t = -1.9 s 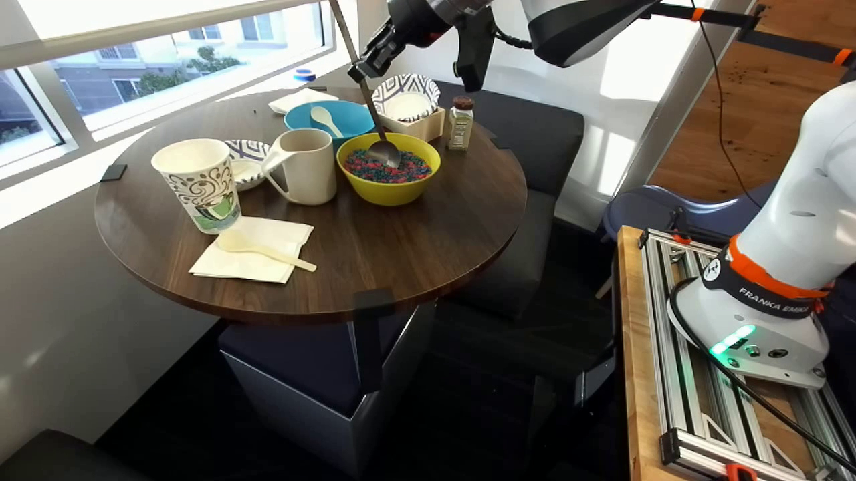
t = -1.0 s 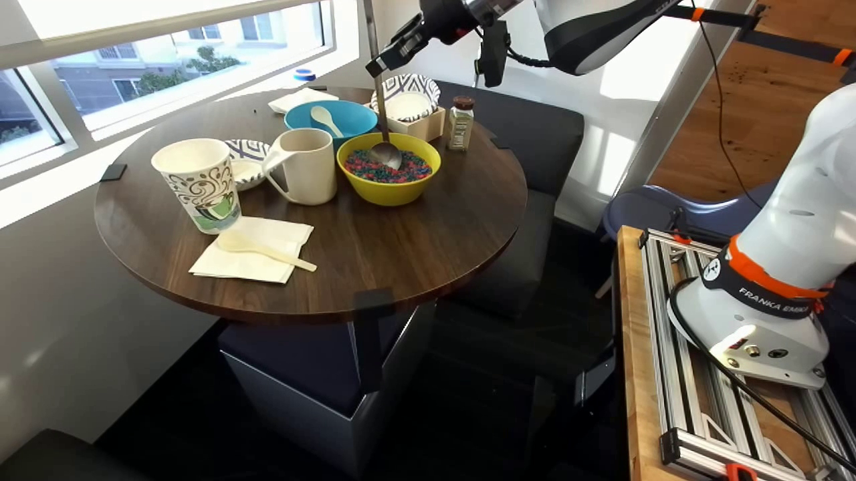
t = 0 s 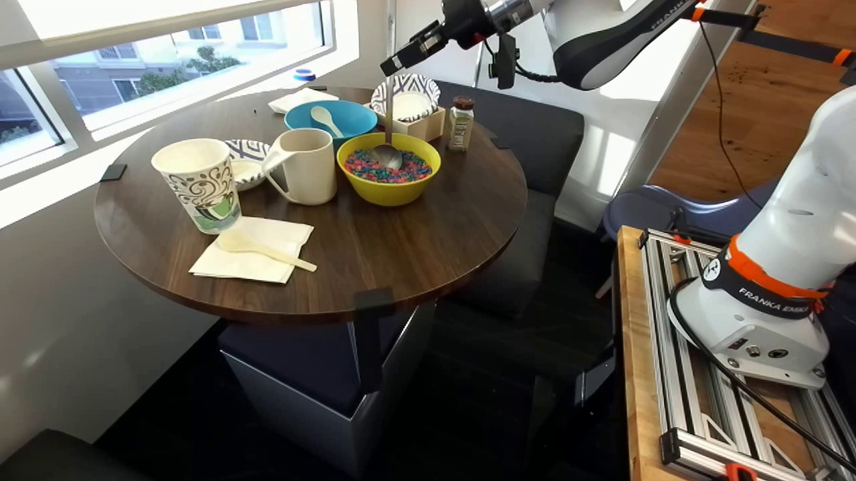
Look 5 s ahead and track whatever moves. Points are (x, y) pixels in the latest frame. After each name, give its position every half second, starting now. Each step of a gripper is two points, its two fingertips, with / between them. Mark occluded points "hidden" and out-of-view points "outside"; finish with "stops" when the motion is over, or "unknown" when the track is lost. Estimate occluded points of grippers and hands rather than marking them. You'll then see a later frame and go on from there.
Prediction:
metal ladle: (389, 100) (396, 100) (400, 102) (402, 102) (403, 101) (404, 101) (403, 100) (399, 97) (394, 93) (384, 86) (362, 76)
scoop of colorful beads: (373, 164) (373, 164) (373, 164) (373, 163) (373, 161) (373, 157) (372, 154) (367, 152) (361, 147) (353, 138) (333, 127)
gripper: (384, 72)/(383, 73) (395, 74)/(394, 74) (402, 77)/(401, 77) (405, 78)/(404, 78) (404, 78)/(404, 78) (407, 72)/(407, 72) (409, 70)/(409, 69) (406, 72)/(406, 72) (404, 65)/(403, 64) (394, 53)/(393, 52) (371, 40)/(370, 39)

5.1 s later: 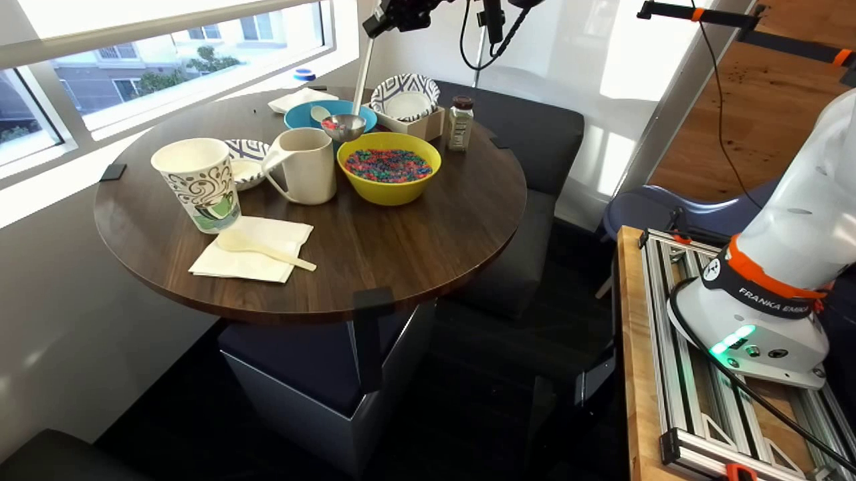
metal ladle: (358, 75) (328, 75) (320, 72) (314, 68) (307, 71) (304, 64) (312, 60) (319, 56) (311, 54) (313, 49) (314, 48)
scoop of colorful beads: (330, 126) (300, 127) (294, 126) (289, 126) (285, 131) (288, 128) (298, 123) (307, 118) (303, 120) (306, 117) (310, 116)
gripper: (368, 37)/(367, 36) (340, 34)/(339, 33) (324, 34)/(323, 34) (320, 23)/(319, 22) (309, 24)/(308, 23) (305, 11)/(304, 11) outside (319, 1)/(318, 1) outside stops

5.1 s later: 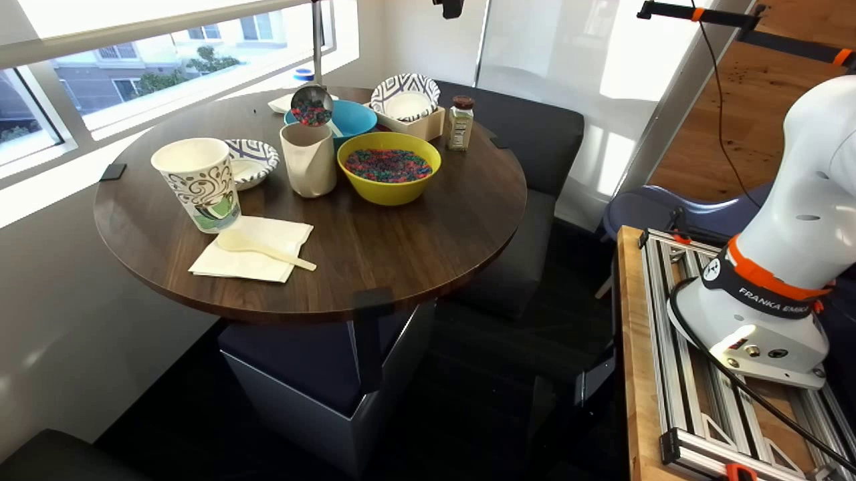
metal ladle: (314, 48) (316, 48) (316, 48) (315, 47) (310, 48) (305, 47) (300, 47) (293, 47) (285, 36) (287, 36) (296, 33)
scoop of colorful beads: (310, 116) (312, 116) (312, 116) (314, 113) (310, 111) (307, 108) (303, 106) (297, 106) (292, 94) (297, 93) (306, 91)

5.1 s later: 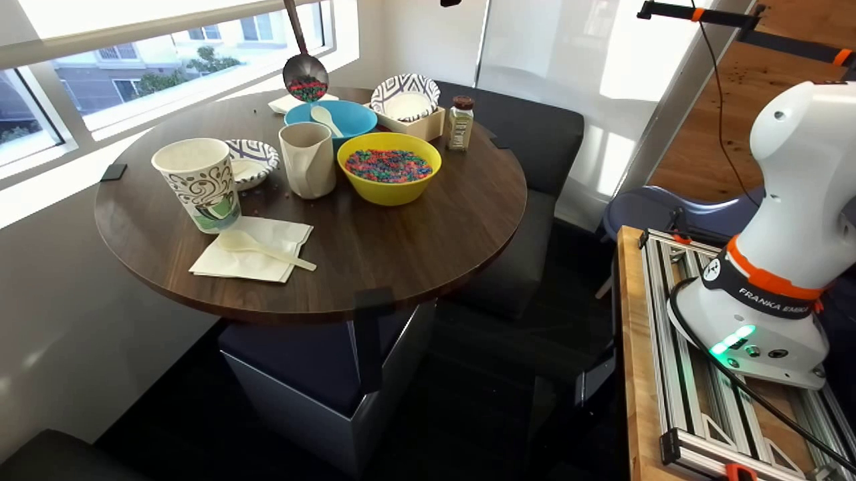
metal ladle: (297, 32) (297, 34) (294, 45) (290, 50) (286, 55) (279, 57) (272, 59) (265, 61) stops
scoop of colorful beads: (308, 91) (310, 91) (312, 98) (310, 101) (309, 104) (302, 107) (294, 111) (288, 114) hidden hidden hidden
gripper: outside outside outside (269, 1)/(270, 4) (263, 13)/(263, 16) (261, 21)/(261, 24) (255, 29)/(255, 32) (246, 47)/(247, 51) (253, 55)/(254, 58) stops

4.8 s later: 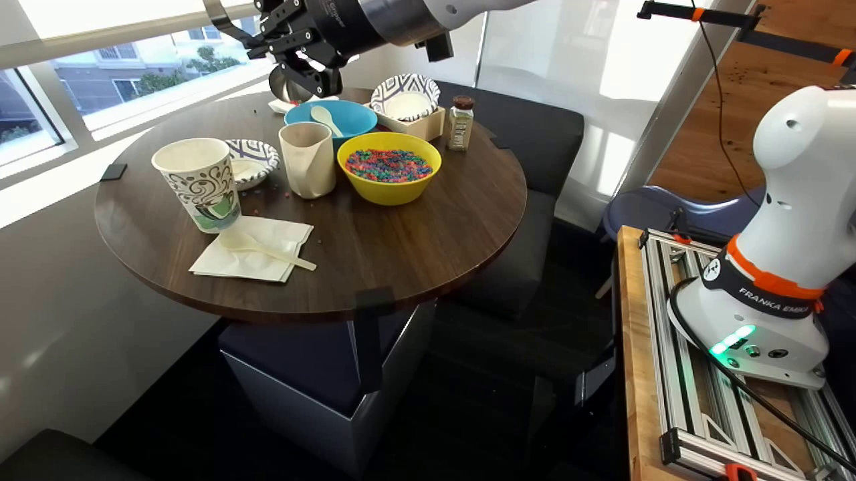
metal ladle: (261, 56) (263, 60) (277, 49) (317, 41) (367, 34) (388, 38) (388, 64) (390, 92) (388, 98) stops
gripper: (254, 53)/(255, 57) (257, 61)/(259, 65) (262, 50)/(264, 53) outside outside outside (375, 12)/(374, 13) (382, 53)/(381, 54) (381, 61)/(380, 61) stops

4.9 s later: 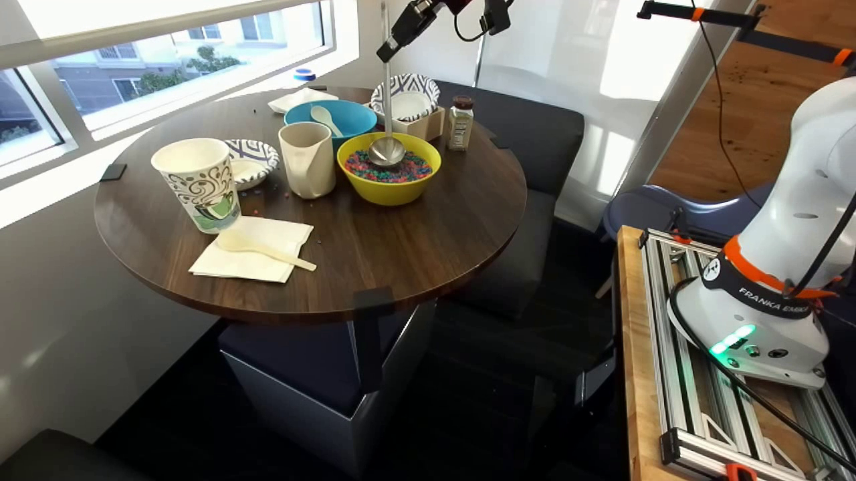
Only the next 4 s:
metal ladle: (387, 100) (385, 99) (386, 103) (387, 107) (387, 116) (388, 141) stops
gripper: (382, 61)/(382, 61) (381, 62)/(381, 62) (382, 69)/(381, 69) (387, 74)/(383, 72) (391, 68)/(382, 66) (407, 75)/(397, 79) (402, 43)/(393, 58) outside outside

